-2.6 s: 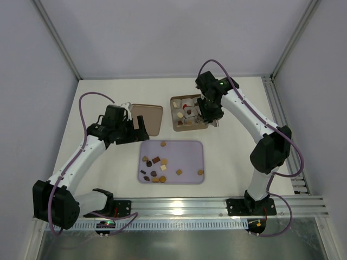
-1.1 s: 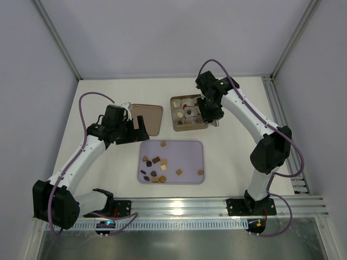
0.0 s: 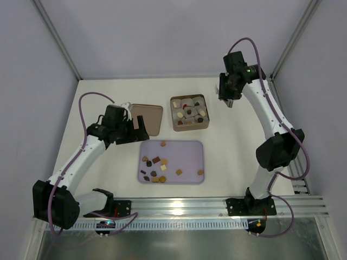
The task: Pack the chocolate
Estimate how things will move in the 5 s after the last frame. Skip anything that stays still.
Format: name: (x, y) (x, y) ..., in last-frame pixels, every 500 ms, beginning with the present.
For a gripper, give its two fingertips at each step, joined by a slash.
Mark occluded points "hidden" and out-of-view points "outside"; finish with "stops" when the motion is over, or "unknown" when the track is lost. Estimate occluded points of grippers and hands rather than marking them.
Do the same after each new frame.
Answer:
metal tongs: (224, 96) (227, 103) (229, 109) (231, 115) stops
robot's left gripper: (131, 140)/(149, 137) (131, 140)/(149, 137) (131, 140)/(149, 137) (131, 141)/(149, 138) (131, 141)/(149, 138) (131, 141)/(149, 138) (127, 140)/(145, 137) (117, 121)/(134, 118) (122, 117)/(133, 117) (125, 117)/(130, 116) (129, 116)/(129, 116)
robot's right gripper: (221, 99)/(229, 100) (231, 101)/(238, 103) (228, 109)/(235, 111) (226, 119)/(235, 121) (223, 121)/(236, 125) (222, 120)/(238, 124) (224, 109)/(241, 114) (193, 102)/(209, 103) (181, 107)/(194, 107) (178, 111)/(190, 110) (168, 108)/(180, 107)

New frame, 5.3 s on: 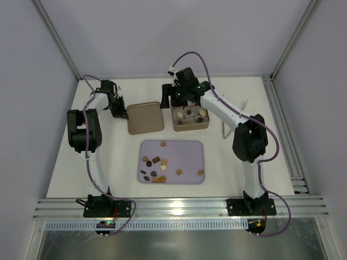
bronze tin lid: (145, 118) (144, 116) (144, 113) (144, 112) (145, 113) (147, 110) (155, 107) (163, 103) (164, 105) (165, 105) (166, 101)
robot's left gripper: (128, 118)/(128, 118) (126, 114)/(126, 114) (125, 114)/(125, 114) (125, 113)/(125, 112) (126, 114)/(127, 114) (129, 114)/(129, 113) (122, 107)/(134, 104) (152, 114)/(168, 125) (159, 113)/(169, 127) (165, 115)/(167, 118) (166, 112)/(166, 113)
robot's right gripper: (161, 107)/(173, 106) (158, 107)/(169, 106) (156, 112)/(167, 110) (155, 109)/(166, 108) (151, 109)/(162, 110) (154, 109)/(155, 110) (160, 107)/(161, 107) (172, 102)/(173, 103) (172, 104)/(173, 104) (173, 105)/(174, 106) (174, 98)/(181, 108)

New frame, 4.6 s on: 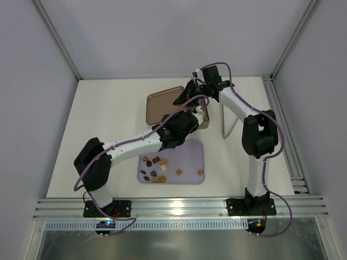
bronze tin lid: (165, 105) (166, 101) (173, 96) (187, 93) (194, 93) (194, 99) (192, 103) (191, 105) (190, 106) stops
bronze chocolate tin: (190, 113) (190, 113) (190, 113) (190, 113) (190, 113) (190, 113) (190, 113) (188, 113) (185, 112) (183, 112) (182, 112)
robot's left gripper: (165, 115)/(166, 117) (166, 111)/(167, 112) (170, 103)/(171, 104) (182, 90)/(183, 90) (188, 93)/(188, 92) (187, 98)/(187, 98) (184, 102)/(184, 102) (183, 103)/(183, 103) (182, 105)/(182, 104) stops
robot's right gripper: (173, 105)/(174, 106) (175, 98)/(182, 107) (195, 86)/(202, 97) (206, 86)/(216, 95) (205, 90)/(216, 98) (204, 94)/(215, 102) (202, 96)/(212, 104) (199, 99)/(209, 107) (197, 102)/(207, 109) (194, 105)/(204, 112) (193, 105)/(201, 111)

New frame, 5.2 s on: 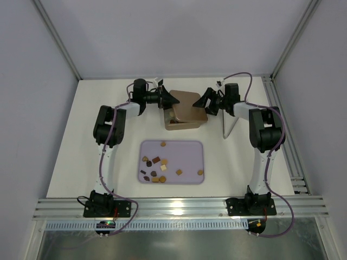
bronze tin lid: (189, 106) (189, 107) (190, 107) (189, 107) (188, 107) (184, 108) (182, 108) stops
robot's left gripper: (179, 105)/(179, 102) (173, 108)/(174, 104) (168, 107)/(170, 102) (161, 109)/(165, 104) (156, 113)/(158, 111) (160, 119)/(162, 117) stops
robot's right gripper: (193, 106)/(201, 111) (194, 107)/(201, 113) (194, 107)/(202, 112) (192, 108)/(202, 113) (191, 108)/(201, 112) (188, 108)/(199, 111) (186, 108)/(198, 110) (184, 109)/(197, 110) stops

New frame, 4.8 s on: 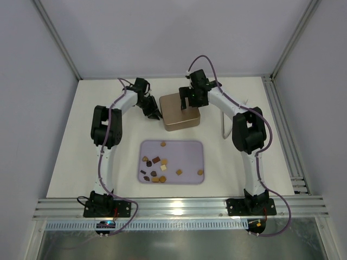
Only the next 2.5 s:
robot's left gripper: (161, 119)/(163, 118) (161, 120)/(163, 118) (161, 120)/(163, 119) (160, 120)/(162, 119) (159, 121)/(162, 119) (154, 113)/(160, 111)
robot's right gripper: (181, 110)/(196, 108) (182, 112)/(197, 110) (185, 114)/(197, 112) (186, 118)/(197, 118) (189, 119)/(198, 120) (192, 117)/(204, 119)

